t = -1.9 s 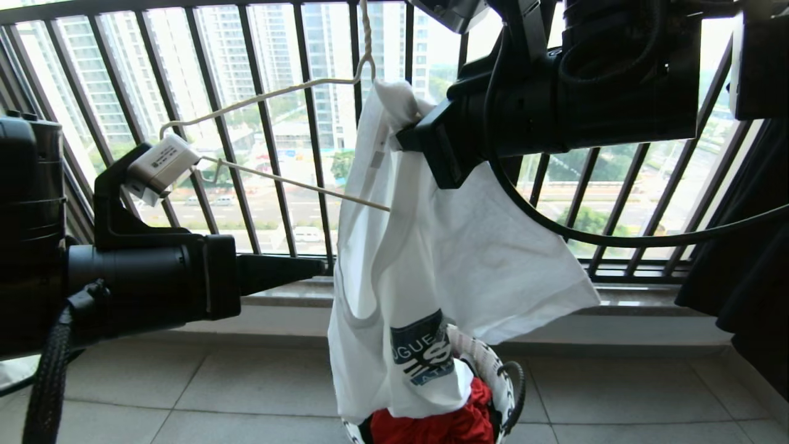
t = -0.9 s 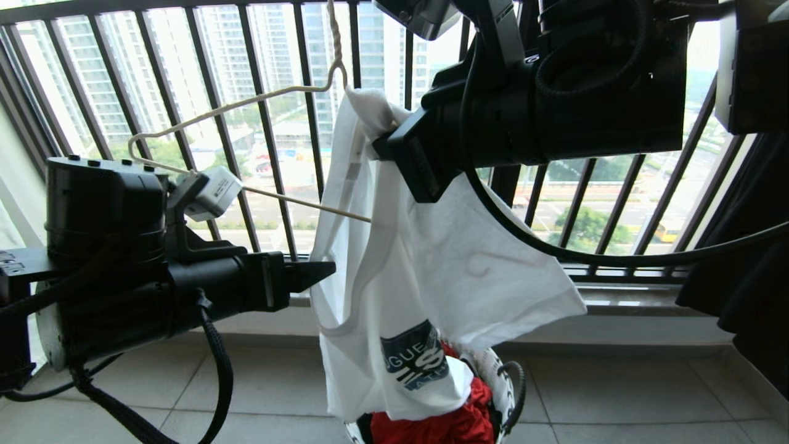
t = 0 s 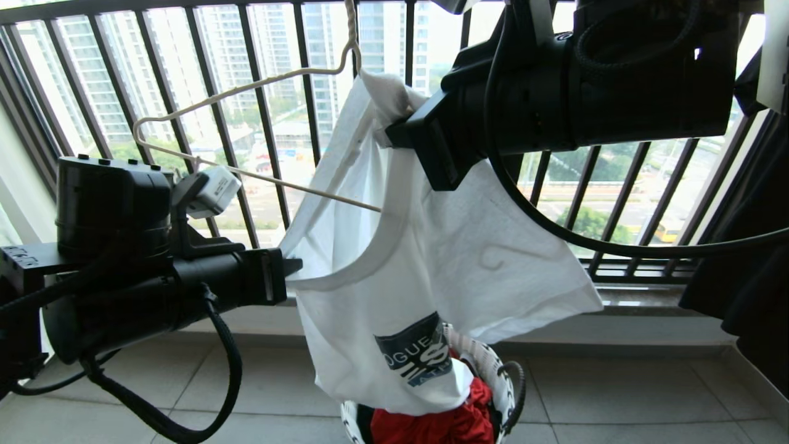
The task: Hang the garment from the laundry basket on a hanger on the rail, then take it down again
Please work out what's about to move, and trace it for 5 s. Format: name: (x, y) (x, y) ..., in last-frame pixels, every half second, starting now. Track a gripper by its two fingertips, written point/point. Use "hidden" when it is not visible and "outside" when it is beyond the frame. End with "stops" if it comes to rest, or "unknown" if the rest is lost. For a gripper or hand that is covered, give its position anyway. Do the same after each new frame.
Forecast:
white printed T-shirt: (427, 255) (430, 248) (439, 253) (455, 259) (448, 265) (429, 272) (417, 275) (423, 274) stops
cream wire hanger: (332, 146) (368, 143) (399, 162) (430, 174) (438, 187) (432, 199) (423, 204) stops
robot's left gripper: (294, 262)/(303, 261) (274, 242)/(276, 241) (256, 230)/(258, 229) (259, 238)/(262, 238) (250, 232)/(252, 232) (241, 223)/(244, 222) (238, 213)/(240, 212) (247, 238)/(249, 238) (245, 235)/(247, 234) (239, 225)/(241, 225) (249, 237)/(251, 236)
robot's right gripper: (381, 130)/(386, 126) (411, 127)/(416, 123) (438, 141)/(442, 137) (464, 146)/(468, 142) (470, 150)/(474, 146) (467, 180)/(470, 176) (457, 198)/(459, 194) (456, 176)/(459, 172) (461, 185)/(463, 181) (457, 188)/(459, 184) (458, 179)/(460, 175)

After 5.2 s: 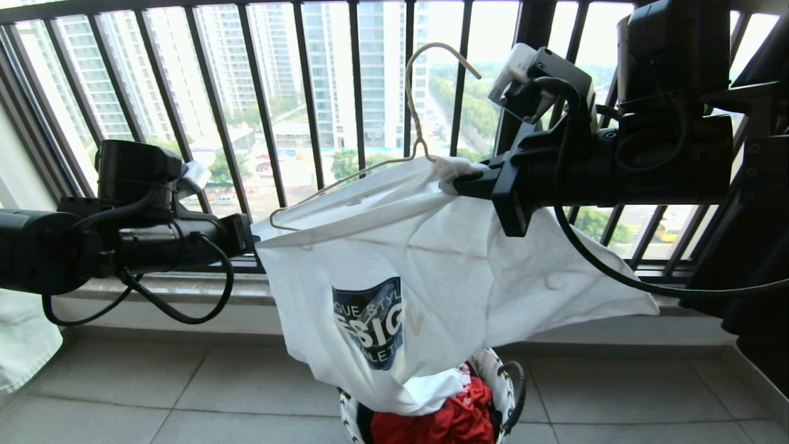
white printed T-shirt: (432, 276) (430, 271) (431, 270) (433, 273) (433, 276) (430, 279) (422, 279) (411, 277) (399, 276) (386, 273) (372, 269)
cream wire hanger: (423, 203) (420, 188) (420, 186) (421, 195) (422, 203) (422, 209) (421, 211) (416, 213) (411, 213) (404, 210) (398, 208)
robot's left gripper: (252, 243)/(254, 242) (254, 248)/(256, 247) (258, 247)/(260, 247) (251, 240)/(253, 240) (243, 234)/(246, 233) (242, 232)/(244, 231) (231, 215)/(233, 214) (225, 204)/(227, 203) (225, 203)/(227, 202) (225, 174)/(227, 173) (242, 126)/(244, 125)
robot's right gripper: (457, 176)/(459, 172) (451, 154)/(454, 150) (451, 152)/(454, 148) (455, 163)/(457, 158) (458, 178)/(461, 173) (461, 185)/(463, 180) (457, 189)/(459, 184) (452, 195)/(454, 191) (444, 186)/(447, 182) (433, 180)/(436, 176) (426, 187)/(428, 183)

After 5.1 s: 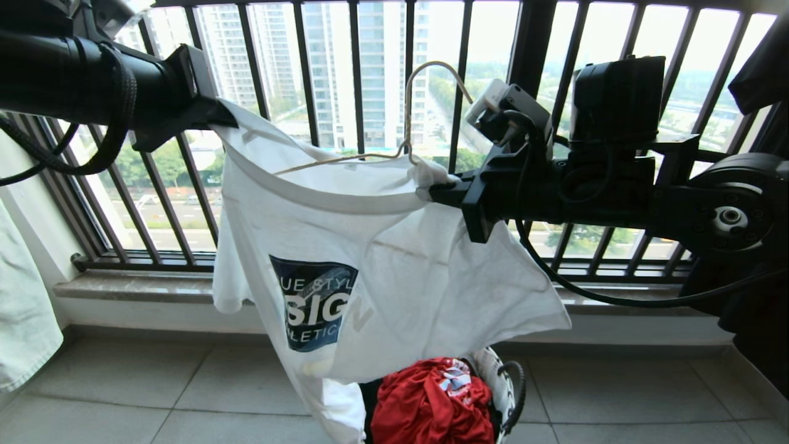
white printed T-shirt: (370, 269) (385, 271) (390, 268) (393, 265) (390, 270) (384, 272) (381, 265) (379, 265) (377, 271) (375, 277) (369, 285)
cream wire hanger: (397, 207) (401, 203) (411, 208) (422, 214) (414, 223) (402, 224) (405, 220) (404, 220) (396, 220) (388, 220) (371, 230)
robot's left gripper: (247, 125)/(249, 124) (308, 145)/(311, 145) (278, 126)/(280, 125) (257, 128)/(259, 128) (272, 126)/(275, 126) (282, 126)/(285, 125) (279, 120)/(282, 119) (270, 114)/(273, 114) (321, 125)/(324, 124) (346, 142)/(348, 141) (357, 148)/(359, 147)
robot's right gripper: (425, 187)/(428, 184) (425, 177)/(427, 174) (439, 188)/(441, 185) (458, 189)/(460, 186) (449, 196)/(452, 193) (428, 201)/(430, 198) (432, 192)/(435, 190) (445, 197)/(448, 194) (430, 200)/(433, 198) (417, 198)/(420, 196) (392, 219)/(395, 217)

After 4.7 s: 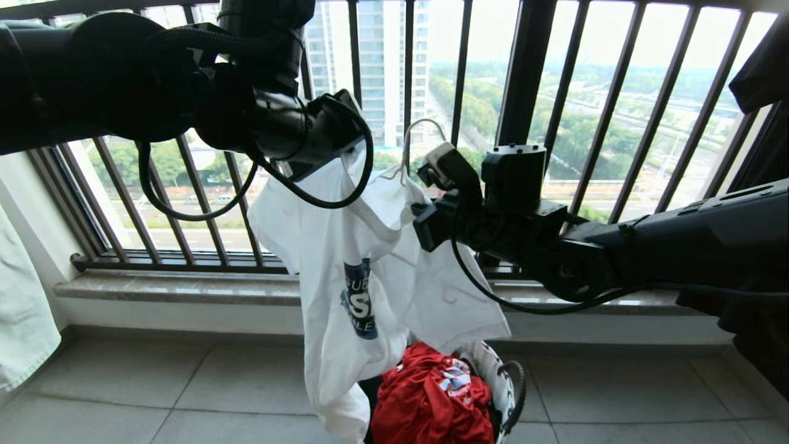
white printed T-shirt: (375, 279) (366, 288) (368, 292) (372, 296) (377, 297) (380, 301) (378, 300) (381, 293) (378, 292) (374, 296) (370, 301)
cream wire hanger: (386, 220) (364, 236) (365, 233) (367, 228) (371, 227) (373, 227) (374, 226) (378, 221) (374, 221) (370, 227) (367, 234)
robot's left gripper: (355, 147)/(357, 146) (357, 149)/(360, 147) (356, 154)/(359, 153) (352, 164)/(362, 159) (328, 185)/(372, 171) (300, 200)/(360, 190) (282, 200)/(350, 191) (261, 187)/(323, 176) (238, 175)/(241, 176) (244, 200)/(245, 202) (251, 217)/(258, 234)
robot's right gripper: (411, 203)/(414, 201) (388, 222)/(391, 220) (383, 216)/(386, 214) (383, 214)/(386, 212) (385, 212)/(388, 210) (388, 211)/(391, 209) (389, 210)/(392, 208) (396, 203)/(399, 201) (392, 205)/(395, 203) (378, 225)/(381, 222) (379, 229)/(382, 226)

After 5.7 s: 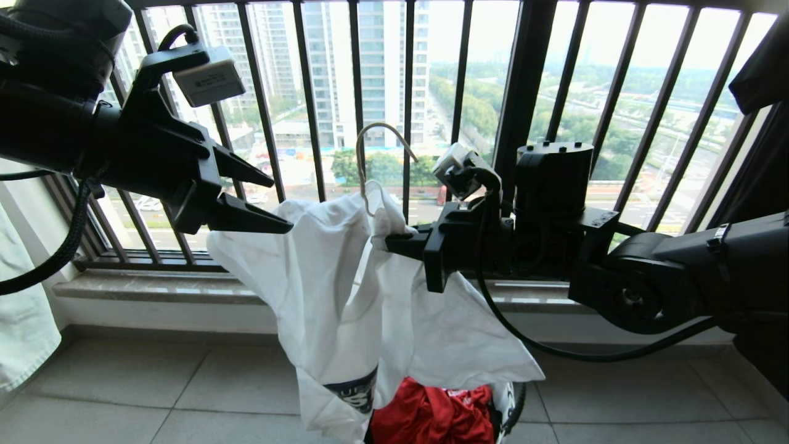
white printed T-shirt: (365, 308) (367, 308) (368, 307) (370, 308) (372, 308) (373, 306) (375, 303) (376, 300) (373, 293) (365, 288) (354, 287)
cream wire hanger: (364, 244) (365, 244) (367, 243) (368, 243) (370, 243) (372, 243) (376, 244) (379, 244) (377, 237) (373, 228) (374, 222)
robot's left gripper: (273, 181)/(291, 223) (291, 193)/(309, 236) (304, 194)/(323, 238) (327, 201)/(342, 241) (333, 205)/(347, 244) (336, 213)/(345, 237) (341, 223)/(342, 228) (344, 231)/(345, 236) (344, 233)/(345, 237) (340, 219)/(341, 222) (344, 209)/(346, 213)
robot's right gripper: (377, 237)/(379, 234) (379, 235)/(382, 233) (380, 235)/(382, 232) (381, 237)/(383, 234) (381, 236)/(383, 233) (382, 235)/(384, 232) (389, 227)/(391, 224) (398, 221)/(400, 218) (402, 206)/(404, 203) (398, 208)/(411, 190) (394, 214)/(419, 179)

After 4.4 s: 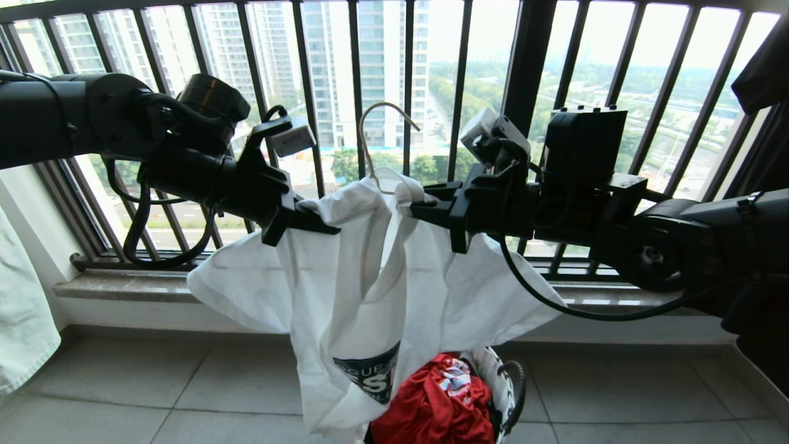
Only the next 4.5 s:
white printed T-shirt: (367, 289) (355, 287) (356, 285) (357, 282) (335, 273) (318, 266) (303, 260) (288, 255) (282, 258) (267, 280)
cream wire hanger: (372, 229) (375, 224) (369, 215) (360, 206) (331, 191) (314, 180) (301, 169) (288, 159) (283, 161) (281, 172)
robot's left gripper: (340, 223)/(341, 227) (343, 211)/(344, 215) (342, 215)/(343, 218) (332, 202)/(333, 205) (304, 194)/(306, 196) (269, 179)/(271, 179) (261, 174)/(264, 174) (264, 170)/(266, 170) (260, 169)/(263, 169) (256, 165)/(258, 165)
robot's right gripper: (400, 204)/(409, 192) (394, 215)/(417, 181) (403, 200)/(436, 163) (424, 188)/(461, 149) (466, 164)/(519, 146) (498, 179)/(555, 177) (505, 180)/(550, 178) (527, 180)/(528, 180) (536, 181)/(537, 181) (537, 184)/(539, 184)

